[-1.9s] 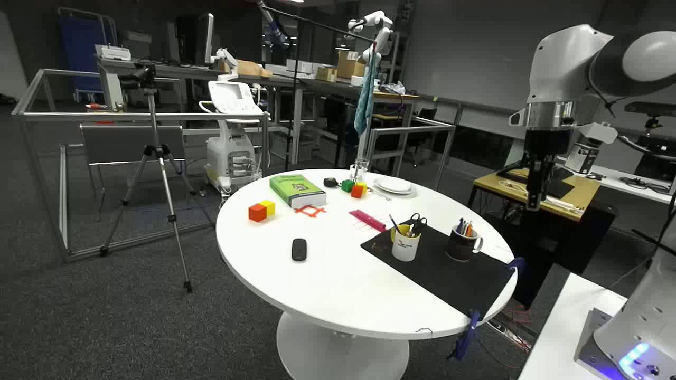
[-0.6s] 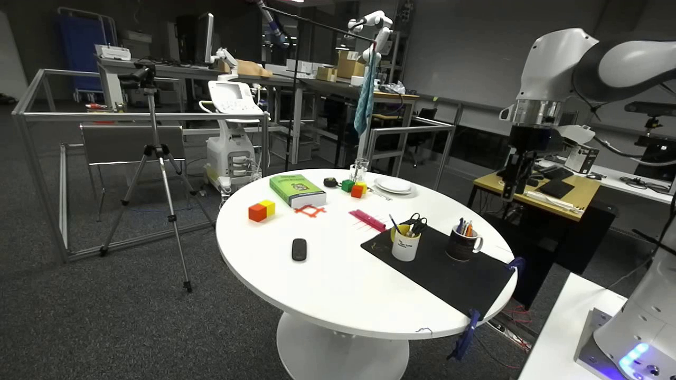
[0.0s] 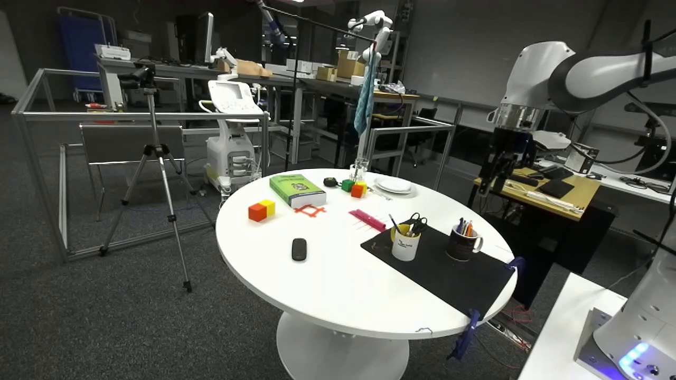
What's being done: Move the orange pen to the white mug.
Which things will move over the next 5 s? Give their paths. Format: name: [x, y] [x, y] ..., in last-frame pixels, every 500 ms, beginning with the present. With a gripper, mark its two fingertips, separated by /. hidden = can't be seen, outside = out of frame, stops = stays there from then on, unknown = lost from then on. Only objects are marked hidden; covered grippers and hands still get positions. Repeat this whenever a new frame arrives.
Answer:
gripper: [494, 192]/[481, 196] [480, 192]/[465, 194] [466, 189]/[450, 189] [465, 179]/[448, 179] [471, 175]/[454, 176] [477, 174]/[460, 174] [476, 179]/[458, 179] [476, 191]/[458, 191] [476, 199]/[457, 199] [478, 200]/[461, 201] [484, 200]/[469, 202]

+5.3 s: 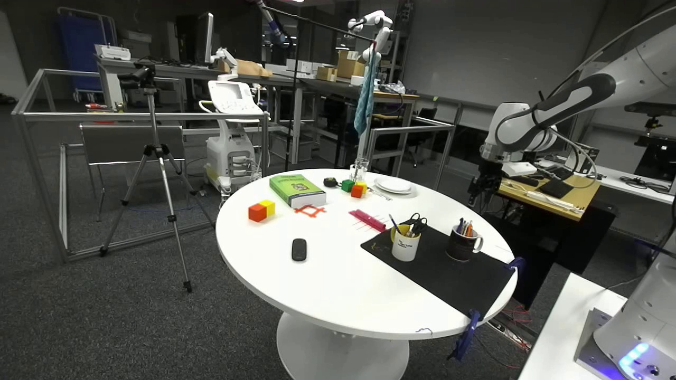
gripper: [486, 202]/[471, 205] [487, 207]/[474, 211] [485, 208]/[473, 212] [483, 212]/[471, 215] [482, 215]/[471, 218] [482, 217]/[471, 220] [481, 219]/[470, 223] [476, 223]/[468, 226] [470, 224]/[468, 225] [467, 222]/[465, 222] [465, 217]/[464, 217]

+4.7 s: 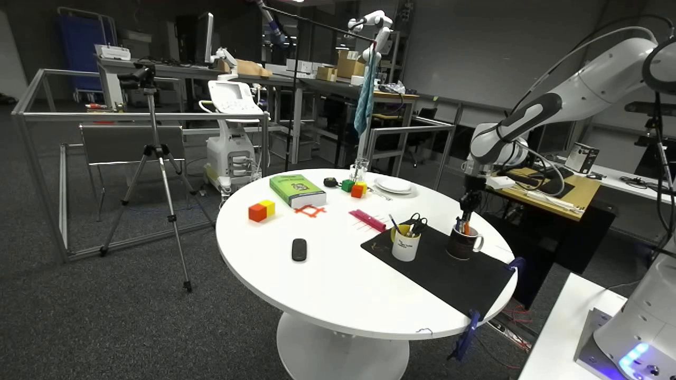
orange pen: [465, 235] [464, 227] [464, 219] [461, 204] [455, 196] [445, 195] [429, 196] [418, 202] [417, 218] [416, 227] [416, 234]
gripper: [466, 221]/[465, 222] [465, 213]/[463, 214] [464, 202]/[463, 203] [462, 189]/[461, 189] [458, 180]/[456, 181] [449, 181]/[448, 181] [432, 181]/[431, 182] [422, 187]/[420, 188] [421, 201]/[420, 202] [421, 210]/[420, 211] [422, 219]/[420, 219]

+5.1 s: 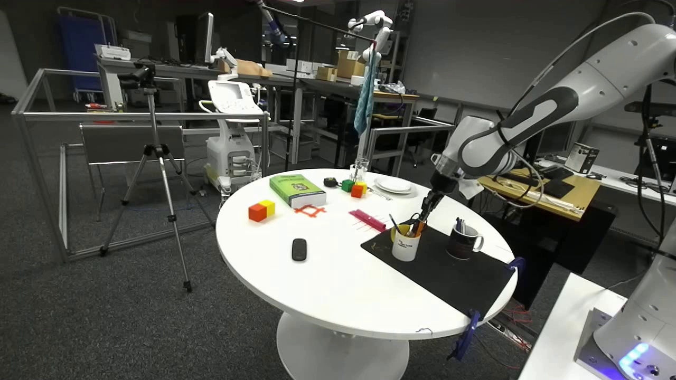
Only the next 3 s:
gripper: [422, 219]/[420, 220] [427, 220]/[421, 223] [446, 193]/[433, 193] [476, 183]/[458, 184] [507, 190]/[488, 198] [514, 192]/[499, 202] [513, 192]/[498, 202]

